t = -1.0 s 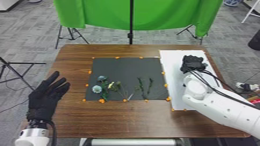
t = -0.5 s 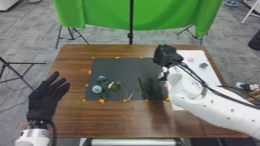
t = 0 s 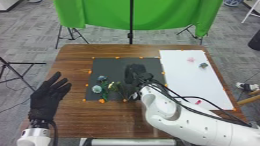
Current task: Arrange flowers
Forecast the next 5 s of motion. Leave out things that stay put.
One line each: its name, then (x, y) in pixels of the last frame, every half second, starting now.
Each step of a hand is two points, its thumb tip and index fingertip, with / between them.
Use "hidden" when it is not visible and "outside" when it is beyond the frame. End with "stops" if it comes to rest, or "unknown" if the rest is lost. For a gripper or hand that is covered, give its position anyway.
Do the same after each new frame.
right robot hand: (126, 82)/(128, 80) (126, 89)/(129, 88) (128, 82)/(132, 78) (144, 76)/(148, 70) (167, 73)/(171, 68) (190, 70)/(194, 66) (197, 69)/(201, 66) (171, 65)/(173, 62) (148, 72)/(150, 70) (152, 75)/(155, 72) (164, 69)/(168, 64)

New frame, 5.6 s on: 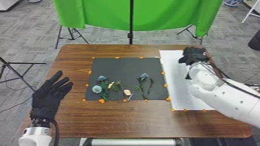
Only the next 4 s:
pink flower head: hidden hidden hidden hidden (158, 74) hidden hidden (155, 88) (155, 88)
right robot hand: (180, 62)/(184, 55) (188, 61)/(192, 56) (188, 63)/(190, 60) (182, 64)/(185, 61) (162, 73)/(164, 71) (154, 84)/(157, 82) (155, 81)/(159, 76) (164, 73)/(168, 67) (180, 65)/(180, 59)

